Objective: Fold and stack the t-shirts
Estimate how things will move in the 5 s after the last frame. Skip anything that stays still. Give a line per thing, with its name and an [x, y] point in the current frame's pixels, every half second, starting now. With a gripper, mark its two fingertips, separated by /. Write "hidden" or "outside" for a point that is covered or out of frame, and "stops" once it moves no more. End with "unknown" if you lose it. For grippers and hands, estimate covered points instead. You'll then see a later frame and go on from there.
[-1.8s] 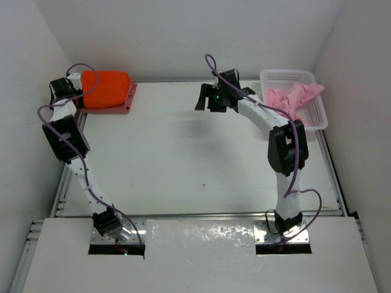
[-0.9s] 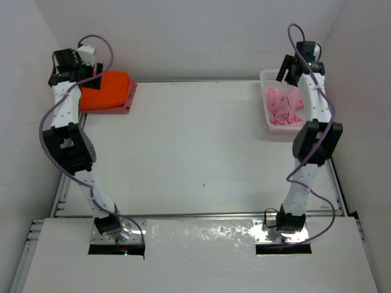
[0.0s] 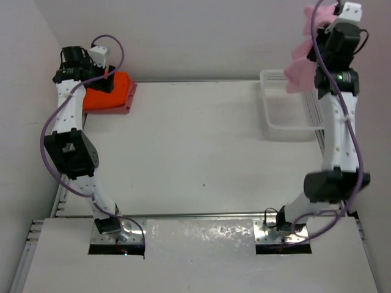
pink t-shirt: [313, 52] [256, 94] [199, 136] [196, 139] [197, 135] [205, 110] [212, 77] [208, 154] [207, 154] [204, 141] [199, 111]
robot's left gripper: [97, 81]/[114, 87] [92, 78]/[110, 85] [120, 125]/[129, 130] [150, 135]/[165, 145] [162, 121]/[171, 125] [167, 93]/[168, 94] [147, 70]/[148, 71] [140, 162]/[144, 179] [160, 120]/[171, 132] [170, 139]/[175, 144] [154, 112]/[155, 113]
robot's right gripper: [316, 44]/[317, 45] [212, 100]/[229, 97] [224, 145]/[225, 145] [215, 139]/[231, 138] [221, 117]/[236, 118] [230, 103]/[230, 103] [256, 86]/[259, 85] [249, 164]/[264, 167] [228, 168]/[244, 173] [216, 184]/[219, 185] [240, 116]/[240, 116]

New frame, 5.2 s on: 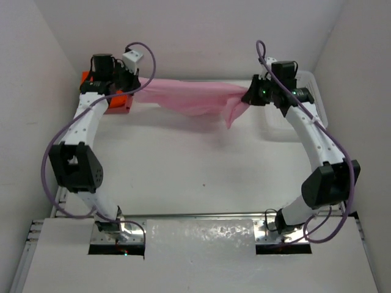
pink t-shirt: [197, 98] [198, 123] [193, 139] [192, 139] [189, 147] [185, 156] [185, 156] [182, 145] [173, 107] [192, 117] [203, 131]
robot's left gripper: [141, 84]/[142, 85] [135, 168]/[139, 175] [140, 128]/[146, 135] [140, 125]/[148, 130] [145, 130]/[153, 134] [183, 126]/[191, 132] [187, 134]/[188, 134] [187, 127]/[188, 128] [152, 49]/[154, 49] [131, 65]/[132, 65] [132, 158]/[133, 158]
robot's right gripper: [244, 99]/[245, 99] [244, 167]/[258, 166] [242, 163]/[255, 165] [222, 139]/[233, 137] [205, 176]/[214, 168] [224, 170]/[240, 166] [227, 180]/[241, 178] [216, 187]/[219, 187] [228, 115]/[229, 115] [256, 91]/[257, 91] [254, 147]/[254, 147]

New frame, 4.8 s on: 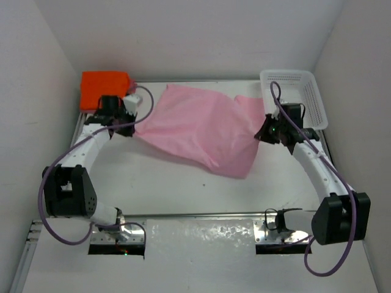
pink t-shirt: [206, 127] [199, 138] [202, 114] [195, 127] [181, 141] [185, 144] stops
robot's left gripper: [133, 131]/[135, 131] [133, 157]/[135, 158] [104, 85]/[106, 86] [75, 69]/[78, 70] [109, 82]/[110, 83] [120, 89]/[136, 91] [110, 146]/[126, 151] [113, 180]/[129, 185] [120, 174]/[131, 178] [126, 151]/[127, 152] [118, 122]/[119, 123]
robot's right gripper: [256, 136]/[257, 136] [250, 136]/[251, 137] [286, 105]/[287, 105] [302, 107]/[303, 107] [258, 107]/[259, 107] [239, 92]/[254, 95] [239, 162]/[253, 162] [231, 176]/[244, 180] [232, 174]/[233, 174] [241, 157]/[241, 158] [245, 136]/[246, 136]

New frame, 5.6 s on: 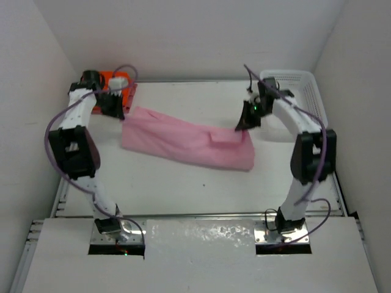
pink t-shirt: [189, 142] [202, 77] [203, 102] [202, 150] [204, 153] stops
robot's left gripper: [124, 119]/[126, 120] [129, 46]/[130, 47] [133, 138]/[134, 138] [128, 174]/[129, 174] [110, 146]/[117, 149] [135, 162]/[138, 172] [141, 167]/[142, 177] [140, 164]/[141, 173] [142, 161]/[142, 169] [139, 166]/[139, 169] [139, 164]/[139, 168]
robot's right gripper: [237, 131]/[237, 131] [265, 42]/[265, 43] [250, 148]/[250, 149] [250, 185]/[250, 185] [251, 181]/[251, 182] stops

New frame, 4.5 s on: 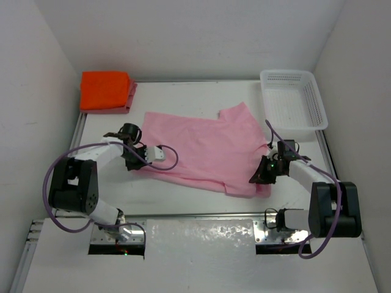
pink t-shirt: [204, 153] [204, 153] [204, 153] [204, 153] [204, 153] [204, 153] [204, 152] [203, 148] [203, 145] stops
robot's left gripper: [139, 166]/[139, 169] [139, 164]/[139, 169] [140, 158]/[141, 165] [141, 159]/[142, 166] [139, 166]/[140, 173] [140, 162]/[141, 166] [138, 164]/[138, 165] [137, 151]/[138, 153] [137, 148]/[138, 149] [136, 140]/[139, 141] [112, 117]/[130, 122]
robot's right gripper: [250, 181]/[250, 181] [250, 181]/[250, 181] [250, 181]/[250, 181] [250, 181]/[250, 181] [250, 181]/[250, 181] [250, 181]/[250, 181] [251, 176]/[251, 176] [251, 160]/[251, 160] [250, 157]/[250, 157] [250, 148]/[255, 149] [260, 134]/[270, 136]

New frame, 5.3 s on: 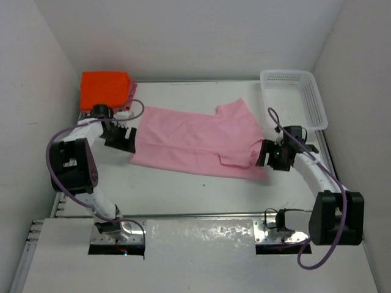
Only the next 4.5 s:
pink t-shirt: [201, 142] [200, 142] [197, 150] [195, 162] [195, 162] [195, 162] [195, 163] [193, 164] [192, 167] [192, 173]
robot's left gripper: [121, 148]/[134, 152] [130, 158]/[136, 160] [129, 170]/[130, 171] [114, 185]/[128, 192] [108, 121]/[125, 127] [123, 135]/[137, 135] [130, 128]/[139, 129] [140, 133]/[141, 133] [132, 131]/[133, 131] [127, 156]/[128, 156]
robot's right gripper: [257, 164]/[273, 167] [256, 173]/[259, 174] [258, 178]/[259, 179] [255, 188]/[267, 194] [239, 116]/[253, 116] [228, 117]/[240, 117] [233, 118]/[235, 118] [233, 123]/[234, 123] [246, 144]/[247, 144] [248, 165]/[248, 165]

